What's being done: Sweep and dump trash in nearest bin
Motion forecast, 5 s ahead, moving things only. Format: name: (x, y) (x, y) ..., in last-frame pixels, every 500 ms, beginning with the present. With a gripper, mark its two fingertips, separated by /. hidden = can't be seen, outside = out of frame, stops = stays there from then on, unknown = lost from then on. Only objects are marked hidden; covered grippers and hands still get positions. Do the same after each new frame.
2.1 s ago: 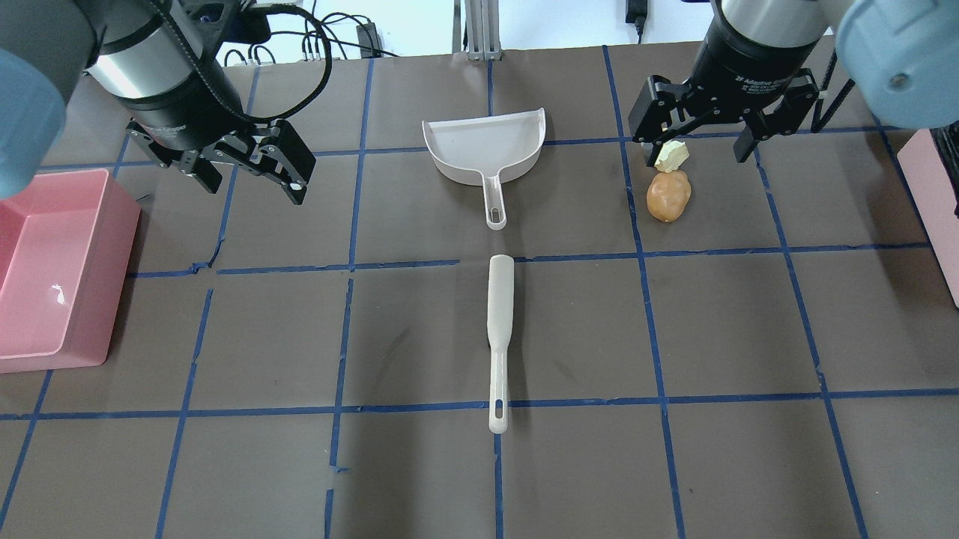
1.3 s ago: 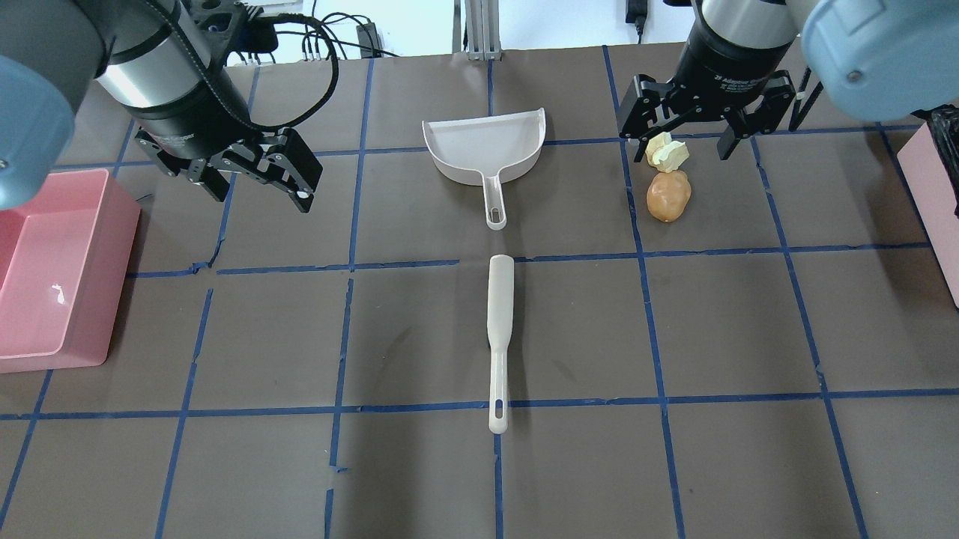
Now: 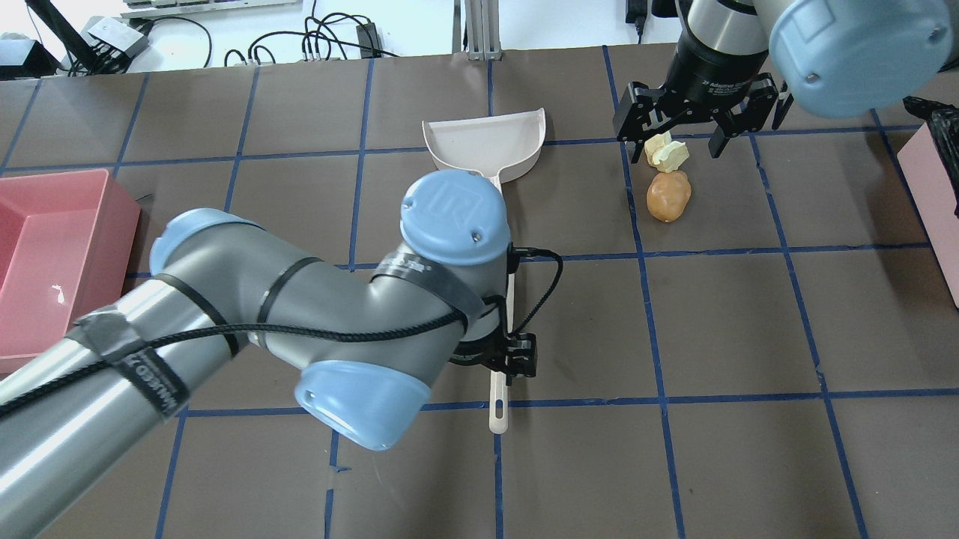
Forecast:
white hand brush: (501, 343) (501, 343) (501, 343) (501, 342) (505, 339) (509, 335) (494, 314) (429, 249) (365, 185) (336, 124) (325, 81)
robot's left gripper: (434, 365)/(503, 375) (478, 394)/(540, 407) (476, 408)/(536, 421) (477, 409)/(533, 422) (491, 413)/(520, 419) (497, 411)/(515, 415) (482, 402)/(502, 405) (429, 364)/(451, 365) (349, 273)/(374, 272) (309, 192)/(334, 190) (304, 162)/(329, 161)
robot's right gripper: (634, 159)/(708, 155) (635, 160)/(708, 156) (633, 161)/(707, 156) (632, 161)/(705, 157) (630, 161)/(704, 157) (630, 160)/(703, 156) (630, 161)/(703, 157) (616, 158)/(688, 153) (541, 172)/(606, 168) (492, 197)/(551, 197) (459, 219)/(513, 218)

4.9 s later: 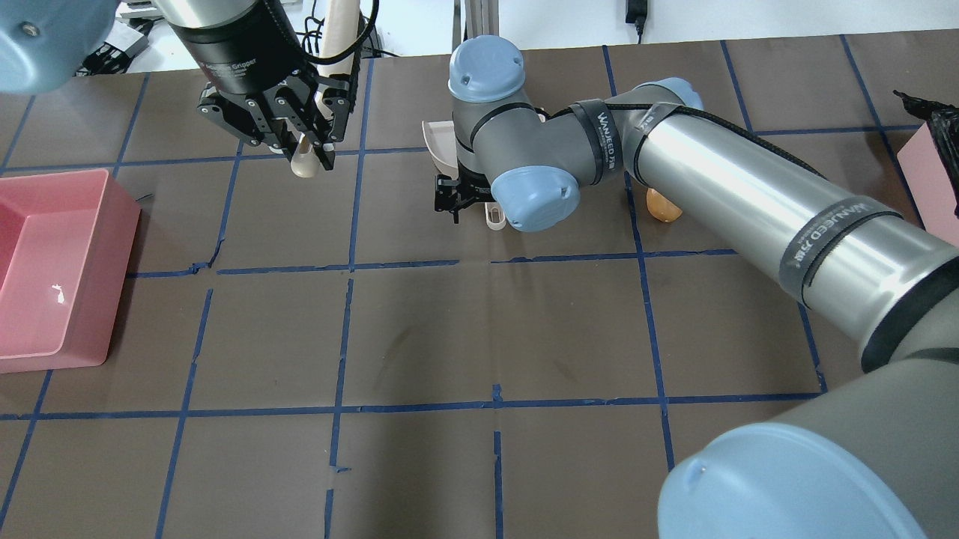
white dustpan: (485, 156) (485, 156) (487, 155) (490, 153) (493, 151) (511, 132) (584, 107) (691, 99) (763, 121) (784, 146) (782, 166)
robot's right gripper: (460, 219)/(515, 218) (468, 213)/(522, 212) (474, 215)/(520, 216) (486, 219)/(508, 219) (489, 216)/(508, 216) (519, 195)/(539, 193) (623, 161)/(643, 155) (786, 145)/(801, 134) (892, 146)/(900, 131) (918, 150)/(915, 132) (904, 151)/(899, 135)

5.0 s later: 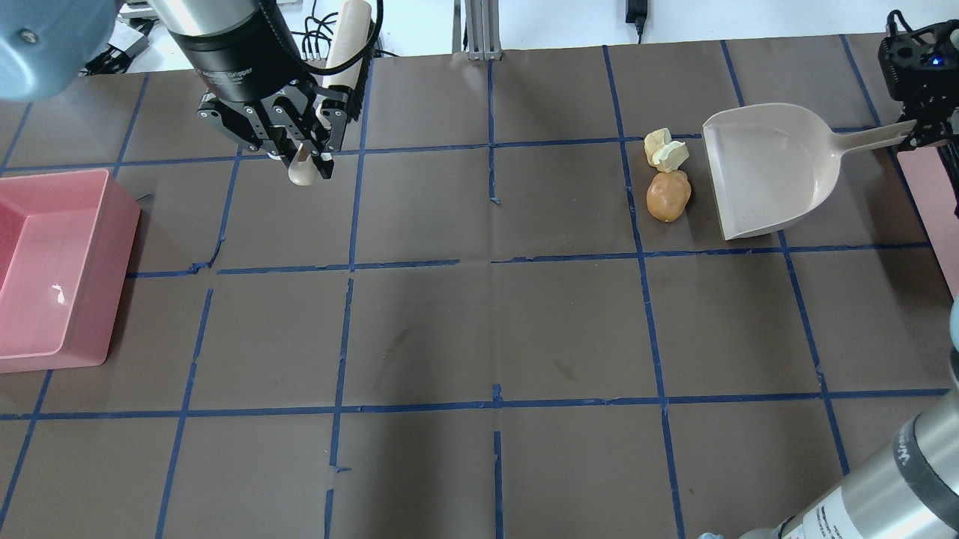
white hand brush: (333, 90) (333, 91) (365, 107) (421, 133) (477, 160) (539, 185) (602, 210) (619, 217) (635, 225) (651, 229) (662, 230)
white dustpan: (782, 166) (759, 168) (749, 168) (749, 166) (749, 163) (745, 164) (742, 165) stops
robot's left gripper: (304, 171)/(329, 171) (304, 172)/(329, 172) (307, 174)/(332, 174) (350, 202)/(374, 203) (459, 237)/(482, 241) (567, 267)/(587, 269) (612, 280)/(630, 279) (651, 279)/(667, 275) (664, 273)/(677, 266) (680, 276)/(694, 268) (689, 282)/(704, 275)
robot's right gripper: (904, 151)/(899, 135) (870, 153)/(865, 137) (858, 155)/(853, 139) (856, 155)/(851, 139) (860, 149)/(856, 133) (854, 153)/(850, 137) (849, 154)/(845, 138) stops

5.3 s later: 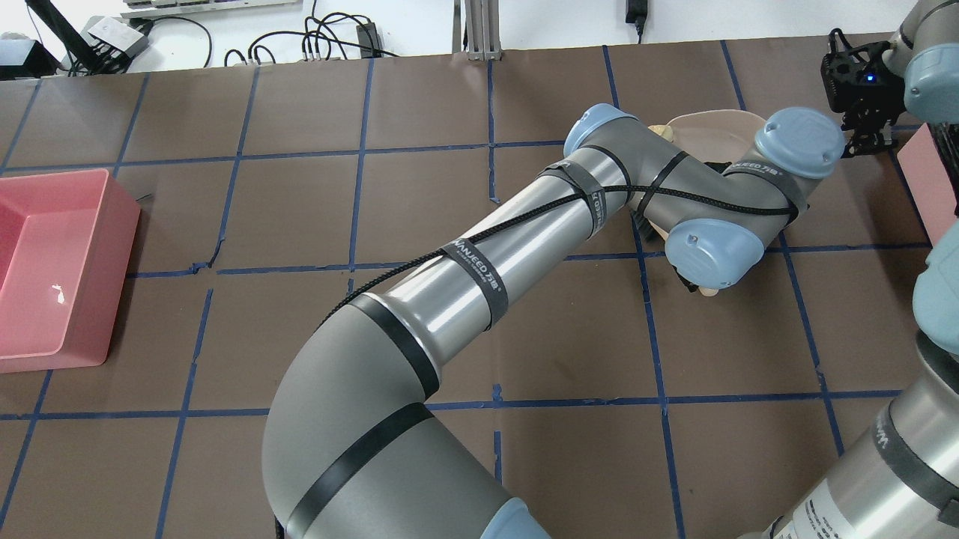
white hand brush: (668, 231) (688, 224) (697, 220) (678, 209) (660, 197) (645, 187) (650, 183) (656, 179) (667, 179) (684, 184) (657, 190)
brown potato-like lump: hidden (707, 177) (724, 178) (722, 177) (720, 176) (718, 175) (718, 175) (719, 175) (727, 176) (742, 177) (742, 177)
yellow bread-like piece: (659, 139) (658, 136) hidden hidden hidden hidden hidden hidden hidden (722, 147) (722, 146)
robot's left gripper: (689, 285)/(705, 279) (688, 286)/(705, 285) (678, 282)/(696, 285) (673, 286)/(692, 290) (650, 305)/(669, 305) (611, 250)/(628, 248) (618, 233)/(634, 232) (623, 232)/(640, 232) (638, 238)/(654, 242) (644, 239)/(660, 246) (624, 246)/(641, 252)

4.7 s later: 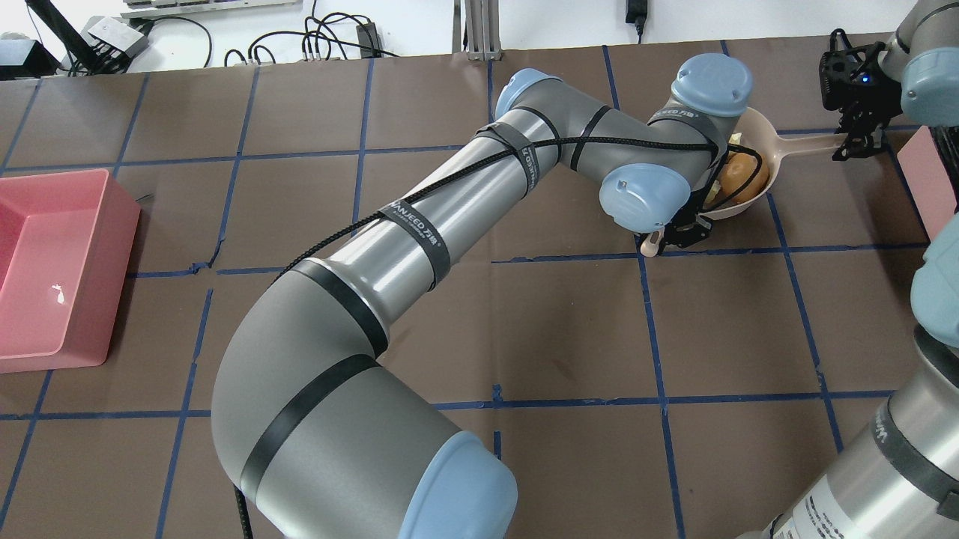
white hand brush: (685, 186) (636, 194) (592, 237) (549, 287) (505, 337) stops
white dustpan: (734, 160) (734, 160) (750, 143) (768, 122) (787, 102) hidden hidden hidden hidden hidden hidden
brown potato-like lump: (742, 177) (743, 177) (759, 161) (776, 144) (794, 126) hidden hidden hidden hidden hidden hidden
pale yellow chunk: (709, 184) (701, 184) (713, 164) (729, 140) (745, 117) hidden hidden hidden hidden hidden hidden
yellow bread-like piece: (724, 147) (721, 145) (740, 128) (762, 108) (784, 88) hidden hidden hidden hidden hidden hidden
robot's left gripper: (641, 242)/(657, 248) (597, 258)/(614, 263) (516, 351)/(535, 353) (481, 407)/(500, 408) (481, 408)/(500, 409) (482, 408)/(501, 409) (477, 408)/(509, 408) (480, 408)/(512, 408) (478, 395)/(510, 393) (463, 327)/(496, 324) (368, 235)/(414, 234)
robot's right gripper: (838, 161)/(836, 145) (838, 162)/(837, 147) (835, 162)/(834, 147) (851, 163)/(853, 148) (899, 147)/(904, 132) outside outside outside outside outside outside

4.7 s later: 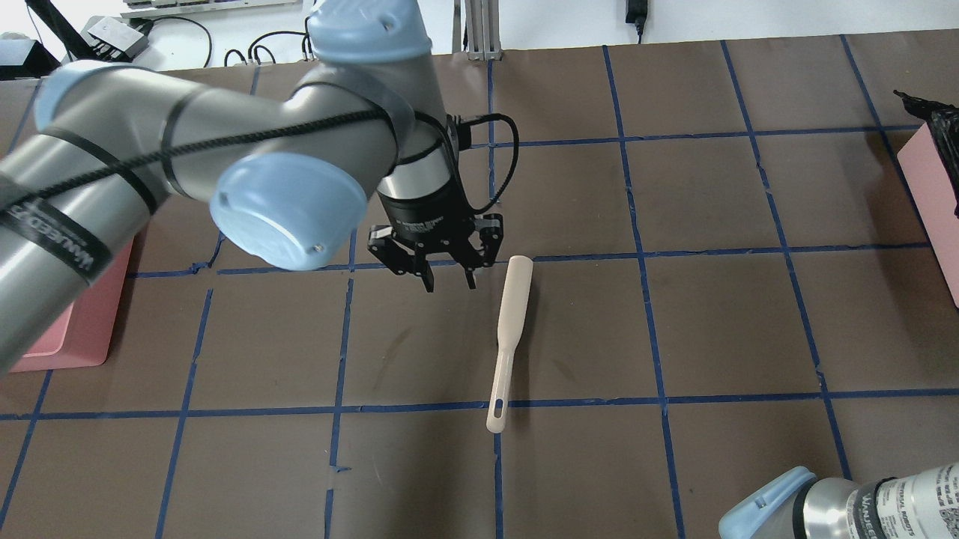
white hand brush: (509, 341) (509, 341) (509, 341) (509, 341) (509, 341) (509, 341) (509, 341) (509, 341) (513, 342) (527, 344) (551, 349)
white dustpan: hidden hidden hidden hidden hidden hidden hidden hidden hidden (933, 62) (827, 42)
robot's left gripper: (431, 284)/(469, 281) (319, 208)/(391, 211) (276, 149)/(348, 160) (257, 129)/(332, 141) (246, 140)/(322, 148) (242, 147)/(319, 155) stops
robot's right gripper: outside outside outside outside outside outside outside outside outside outside (923, 97)/(945, 83)

